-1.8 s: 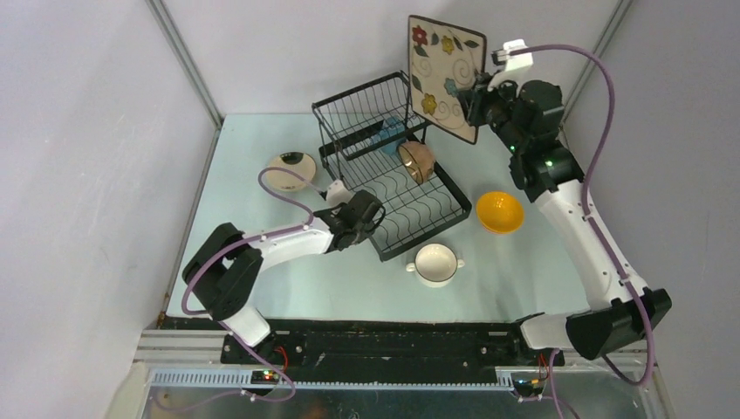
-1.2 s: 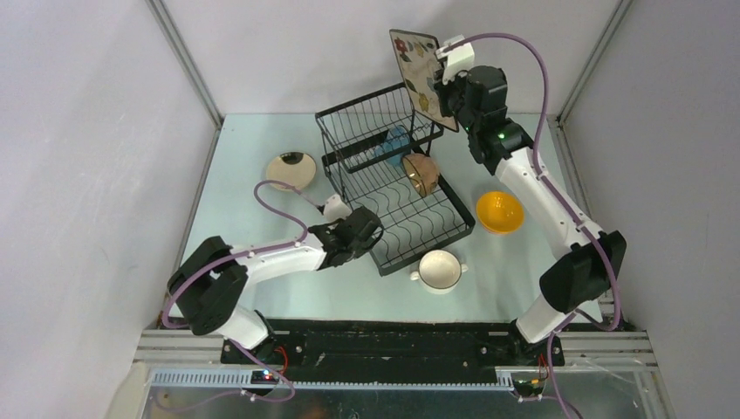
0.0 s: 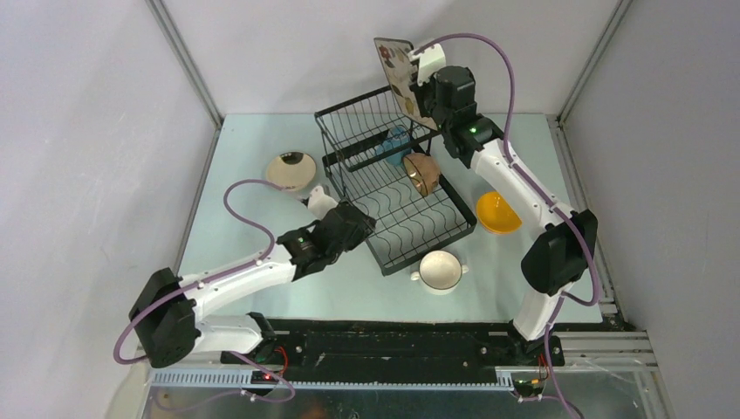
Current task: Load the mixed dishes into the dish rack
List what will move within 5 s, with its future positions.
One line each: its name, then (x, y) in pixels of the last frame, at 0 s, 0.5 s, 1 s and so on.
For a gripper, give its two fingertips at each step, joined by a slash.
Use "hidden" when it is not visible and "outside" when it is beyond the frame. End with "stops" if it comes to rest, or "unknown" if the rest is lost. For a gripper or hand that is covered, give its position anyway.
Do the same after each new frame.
white two-handled soup cup: (439, 271) (439, 271) (439, 271) (439, 271) (439, 271) (439, 271) (439, 271) (437, 272) (438, 275) (449, 279) (466, 266)
robot's left gripper: (361, 229)/(373, 220) (352, 231)/(364, 222) (350, 231)/(362, 221) (345, 232)/(357, 223) (355, 238)/(371, 230) (370, 248)/(385, 243) (375, 249)/(387, 245) (371, 237)/(385, 233) (363, 238)/(378, 235) (355, 242)/(370, 239) (363, 238)/(379, 237)
robot's right gripper: (421, 87)/(425, 85) (421, 90)/(425, 88) (416, 86)/(445, 78) (430, 76)/(471, 69) (444, 190)/(471, 190) (469, 266)/(483, 275) (474, 268)/(482, 280) (466, 260)/(474, 276) (455, 266)/(460, 274) (468, 265)/(469, 267) (487, 243)/(488, 244)

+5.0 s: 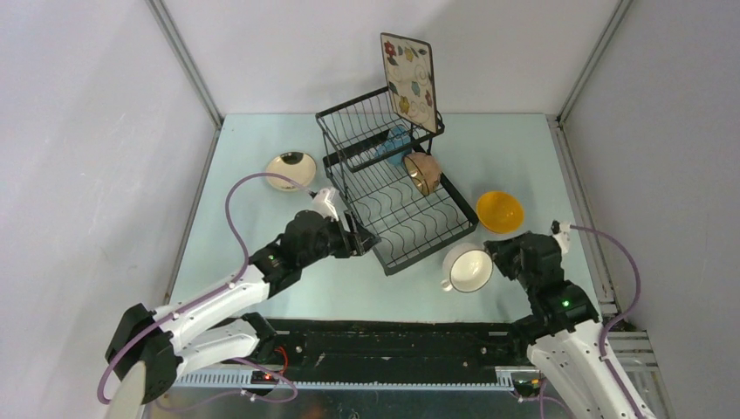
white two-handled soup cup: (467, 267) (453, 237) (439, 208) (427, 200) (416, 196) (406, 200) (400, 203) (400, 195) (390, 188) (378, 182) (373, 179)
robot's left gripper: (363, 238)/(379, 237) (369, 229)/(381, 231) (396, 224)/(402, 232) (407, 230)/(411, 237) (414, 226)/(413, 227) (412, 229)/(412, 229) (394, 232)/(394, 232) (397, 224)/(397, 224) (394, 217)/(395, 217) (382, 208)/(383, 208) (363, 204)/(388, 202)
robot's right gripper: (487, 245)/(488, 246) (470, 209)/(471, 209) (450, 171)/(451, 171) (428, 163)/(428, 163) (423, 156)/(423, 156) (437, 153)/(445, 153) (461, 163)/(476, 166) (474, 169)/(491, 172) (478, 174)/(495, 176) (468, 189)/(486, 192) (450, 211)/(468, 216)

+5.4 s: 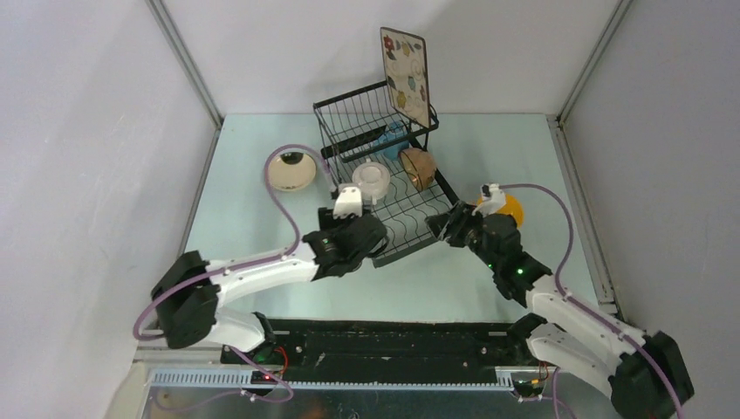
white two-handled soup cup: (371, 179) (371, 179) (368, 177) (361, 171) (357, 167) stops
plain yellow-orange bowl: (500, 212) (500, 212) (500, 212) (500, 212) (500, 212) (500, 212) (500, 212) (500, 212) (501, 211) (502, 204) (483, 203)
robot's left gripper: (333, 224)/(358, 223) (289, 245)/(310, 237) (280, 240)/(300, 231) (283, 241)/(303, 233) (298, 241)/(319, 237) (323, 243)/(343, 242) (326, 238)/(346, 238) (326, 237)/(345, 238) (326, 236)/(345, 237) (327, 235)/(346, 237) (329, 234)/(353, 237)
robot's right gripper: (427, 218)/(441, 220) (392, 208)/(392, 208) (381, 194)/(381, 194) (366, 175)/(366, 175) (380, 179)/(381, 179) (455, 197)/(468, 202) (522, 221)/(536, 240) (514, 223)/(524, 237) (516, 225)/(518, 229) (529, 218)/(529, 218) (511, 202)/(511, 202)

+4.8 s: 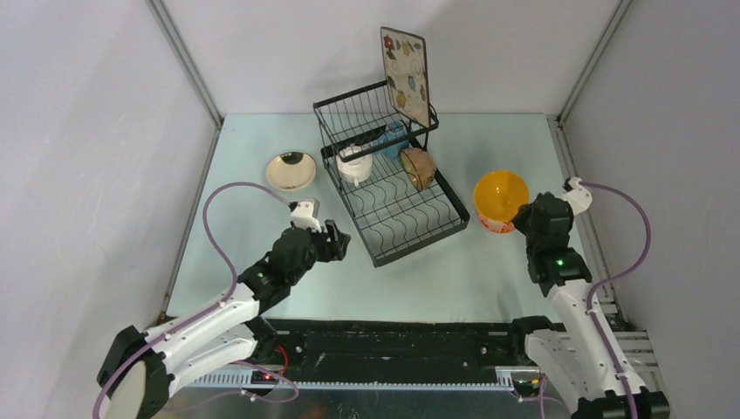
plain yellow-orange bowl: (501, 197) (455, 214) (414, 229) (404, 230) (395, 231) (387, 223) (390, 219) (394, 215) stops
robot's left gripper: (329, 234)/(348, 236) (334, 232)/(360, 236) (355, 229)/(378, 231) (369, 229)/(387, 230) (380, 228)/(380, 228) (372, 221)/(372, 221) (377, 218)/(377, 218) (383, 214)/(383, 214) stops
robot's right gripper: (524, 207)/(524, 207) (474, 211)/(474, 211) (439, 223)/(439, 223) (427, 223)/(427, 223) (409, 224)/(428, 219) (422, 216)/(446, 210) (427, 212)/(448, 207) (424, 212)/(441, 206) (418, 219)/(427, 212) (407, 224)/(413, 216) (404, 219)/(408, 214)

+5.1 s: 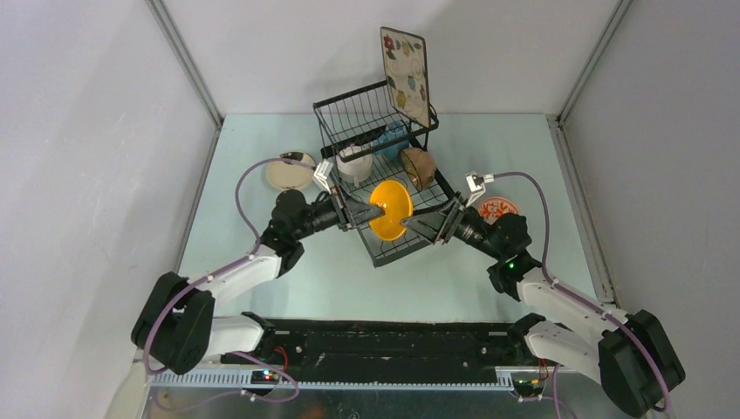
plain yellow-orange bowl: (391, 211) (409, 196) (419, 193) (406, 193) (399, 181) (399, 178) stops
robot's left gripper: (382, 212)/(384, 211) (366, 215)/(378, 215) (354, 217)/(369, 219) (341, 222)/(358, 224) (339, 223)/(356, 226) (337, 222)/(354, 223) (336, 221)/(353, 223) (336, 222)/(352, 224) (334, 222)/(351, 224) (307, 221)/(329, 217) (305, 223)/(327, 218)
robot's right gripper: (403, 217)/(408, 212) (414, 202)/(425, 197) (419, 202)/(432, 195) (401, 199)/(414, 188) (396, 191)/(410, 179) (393, 188)/(407, 177) (390, 194)/(414, 177) (390, 186)/(415, 169) (452, 181)/(479, 181) (513, 214)/(536, 235) (507, 220)/(519, 236)

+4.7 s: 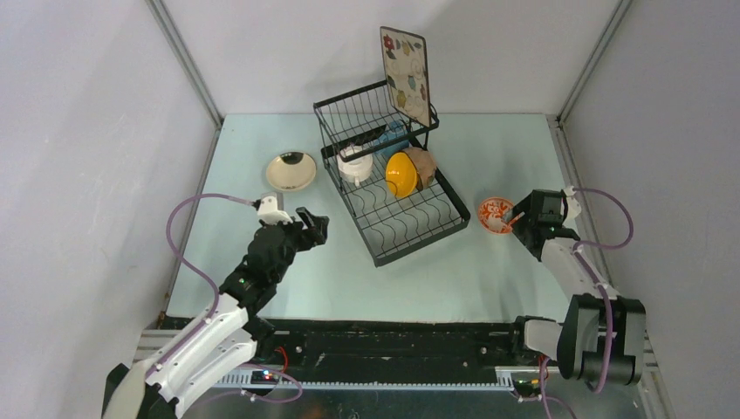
red-and-white patterned bowl: (498, 215) (499, 214) (474, 215) (445, 220) (417, 231) (409, 234) (402, 233) (389, 234) (384, 228) (387, 222) (388, 221)
robot's left gripper: (303, 222)/(326, 217) (307, 223)/(329, 219) (319, 228)/(345, 227) (341, 219)/(368, 223) (352, 223)/(378, 228) (357, 226)/(383, 232) (373, 224)/(390, 229) (376, 228)/(376, 228) (375, 226)/(375, 226) (384, 220)/(384, 220) (386, 220)/(386, 220)
robot's right gripper: (508, 218)/(526, 239) (513, 228)/(514, 228) (520, 215)/(520, 215) (464, 220)/(464, 220) (439, 227)/(439, 227) (431, 228)/(431, 228) (424, 226)/(424, 226) (405, 223)/(435, 217) (417, 213)/(442, 204) (402, 225)/(417, 216) (397, 226)/(408, 218)

